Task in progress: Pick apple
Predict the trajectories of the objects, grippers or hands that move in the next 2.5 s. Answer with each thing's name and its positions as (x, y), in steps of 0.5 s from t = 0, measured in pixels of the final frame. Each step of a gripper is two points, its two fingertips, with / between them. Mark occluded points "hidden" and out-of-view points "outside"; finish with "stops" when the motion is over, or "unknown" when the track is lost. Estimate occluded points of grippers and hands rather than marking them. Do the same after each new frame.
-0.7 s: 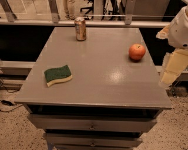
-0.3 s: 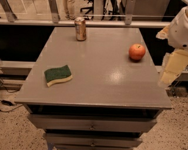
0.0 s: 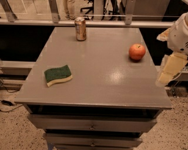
red apple: (137, 52) (137, 52) (137, 52) (137, 52) (137, 52) (138, 48)
robot gripper: (159, 84)/(158, 38) (151, 74)/(157, 36) (144, 67)/(153, 37) (139, 62)/(147, 40) (134, 57)/(141, 43) (135, 53)/(141, 42)

